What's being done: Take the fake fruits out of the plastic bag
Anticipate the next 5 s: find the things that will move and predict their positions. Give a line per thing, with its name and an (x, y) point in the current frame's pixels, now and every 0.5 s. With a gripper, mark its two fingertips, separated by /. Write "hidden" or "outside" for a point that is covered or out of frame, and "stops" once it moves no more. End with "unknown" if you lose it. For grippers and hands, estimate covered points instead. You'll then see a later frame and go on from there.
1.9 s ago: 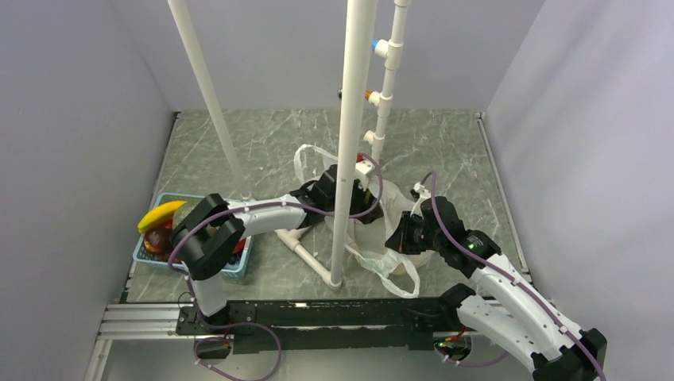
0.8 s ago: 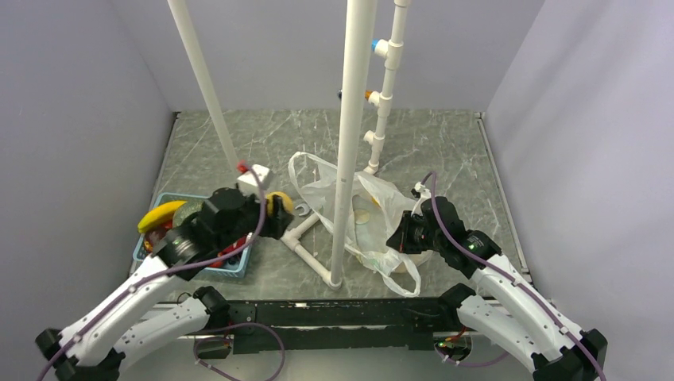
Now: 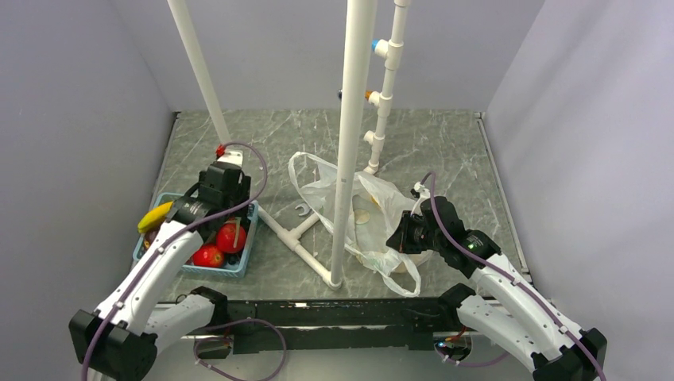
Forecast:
red tomato: (232, 239) (232, 239) (229, 250) (229, 254) (229, 254) (229, 254) hidden (229, 254) stops
robot's left gripper: (212, 201)/(238, 204) (222, 208)/(245, 213) (223, 217)/(247, 223) (218, 214)/(248, 221) (221, 204)/(251, 209) (277, 222)/(295, 226) (324, 220)/(339, 228) (364, 218)/(378, 227) (374, 228)/(386, 237) (363, 213)/(376, 222) (372, 230)/(386, 239)
robot's right gripper: (388, 242)/(388, 242) (387, 241)/(388, 241) (387, 243)/(387, 243) (386, 243)/(386, 243) (385, 242)/(386, 242) (384, 241)/(385, 241) (382, 251)/(383, 251) (398, 246)/(399, 246) (387, 241)/(387, 241) (367, 211)/(367, 211) (388, 230)/(388, 230)

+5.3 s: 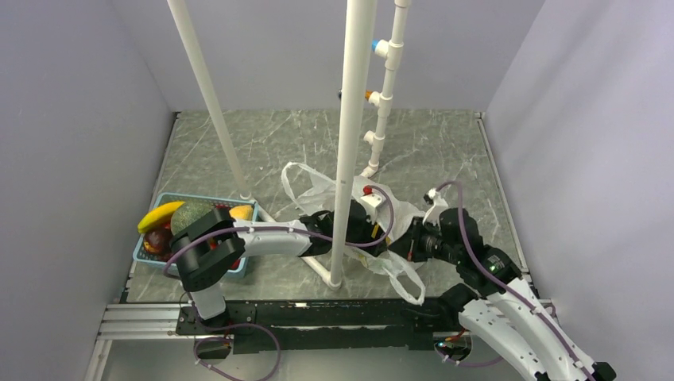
round yellow fruit: (378, 233) (380, 235) (384, 232) (382, 223) (377, 218) (342, 213) (287, 210) (280, 220) (314, 233) hidden hidden
white plastic bag: (364, 225) (376, 237) (382, 238) (380, 234) (379, 231) (377, 228) (361, 225) (344, 226) (348, 230) (344, 228) (340, 226)
robot's left gripper: (369, 234)/(386, 246) (356, 226)/(373, 238) (372, 225)/(390, 239) (382, 229)/(392, 237) (368, 217)/(381, 226) (347, 215)/(359, 224) (273, 215)/(290, 221) (251, 215)/(269, 220) (315, 232)/(322, 240) (265, 194)/(281, 202) (158, 199)/(180, 193)
robot's right gripper: (390, 247)/(390, 247) (394, 274)/(395, 274) (392, 265)/(392, 265) (391, 264)/(392, 264) (393, 261)/(393, 261) (395, 256)/(395, 256) (395, 255)/(395, 255) (391, 248)/(391, 248) (384, 241)/(384, 241) stops

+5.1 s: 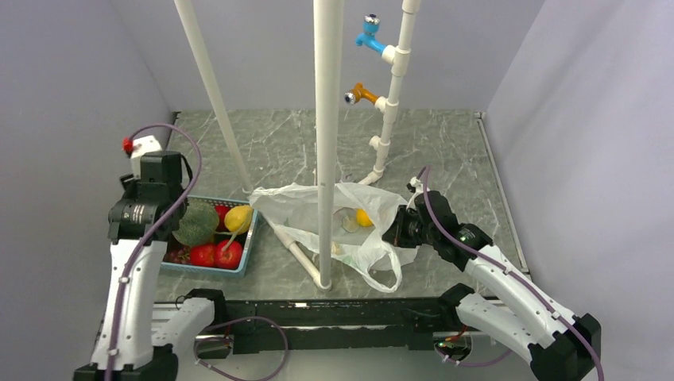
white plastic bag: (339, 226) (339, 228) (338, 226) (337, 226) (337, 225) (337, 224) (341, 225) (347, 228) (348, 227) (355, 230) (360, 233)
white pipe frame with taps: (309, 149) (311, 149) (310, 149) (310, 149) (311, 149) (311, 149) (311, 149) (311, 149) (311, 149) (320, 151) (325, 153)
green melon: (195, 222) (195, 222) (199, 214) (201, 208) (199, 207) (194, 213) stops
robot's left gripper: (146, 206)/(168, 198) (159, 258)/(172, 242) (168, 254)/(181, 240) (168, 248)/(184, 234) (157, 247)/(184, 222) (155, 229)/(184, 205) (233, 201)/(253, 197) (295, 228)/(311, 234) (271, 217)/(289, 228) (319, 235)/(334, 246) (334, 233)/(348, 241)
robot's right gripper: (384, 237)/(384, 237) (381, 239)/(382, 239) (379, 238)/(379, 238) (373, 240)/(373, 240) (372, 239)/(373, 239) (374, 235)/(375, 235) (373, 241)/(373, 241) (372, 244)/(372, 244) (378, 240)/(378, 240) (376, 243)/(376, 243) (393, 243)/(393, 243)

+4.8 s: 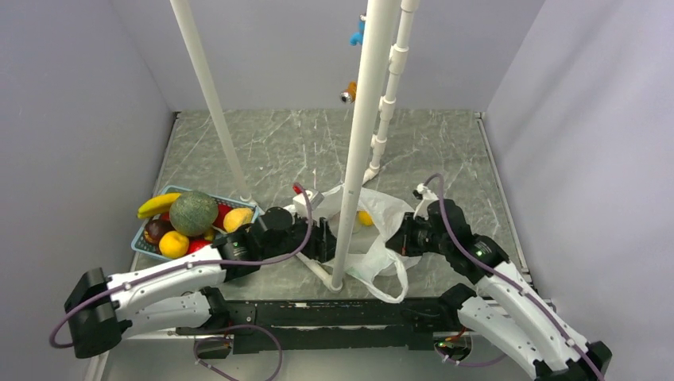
yellow lemon: (365, 218) (365, 218) hidden hidden hidden (360, 215) (369, 222) (373, 223) (370, 221) (354, 215) (302, 234)
white plastic bag: (362, 234) (357, 233) (349, 228) (346, 224) (339, 222) (350, 225) (369, 224) (374, 224) (375, 224) (372, 221) (368, 217)
robot's left gripper: (332, 238)/(346, 247) (330, 227)/(344, 233) (330, 224)/(345, 229) (331, 215)/(351, 221) (321, 211)/(341, 216) (337, 221)/(356, 227) (353, 204)/(377, 212) (366, 208)/(388, 214) (365, 214)/(384, 219) (353, 214)/(368, 220) (292, 228)/(310, 237)
robot's right gripper: (387, 244)/(387, 244) (379, 244)/(380, 244) (358, 237)/(358, 237) (355, 230)/(356, 230) (342, 214)/(342, 214) (374, 241)/(375, 241) (379, 245)/(380, 245) (380, 245)/(380, 245) (380, 245)/(381, 245) (386, 240)/(386, 240) (386, 236)/(386, 236)

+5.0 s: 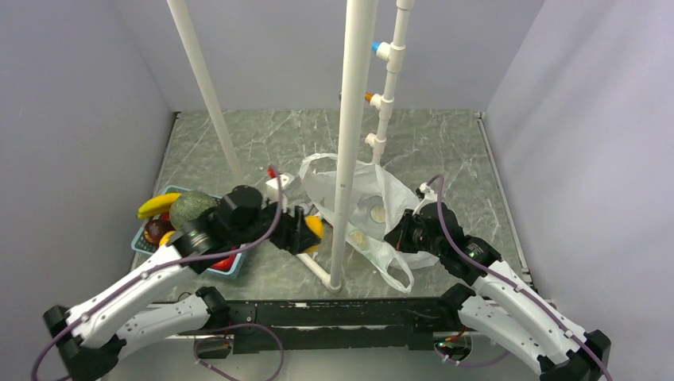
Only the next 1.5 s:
yellow lemon: (310, 233) (228, 251) hidden hidden
robot's left gripper: (303, 228)/(319, 238) (212, 240)/(238, 234) (203, 222)/(228, 215) (210, 221)/(235, 217)

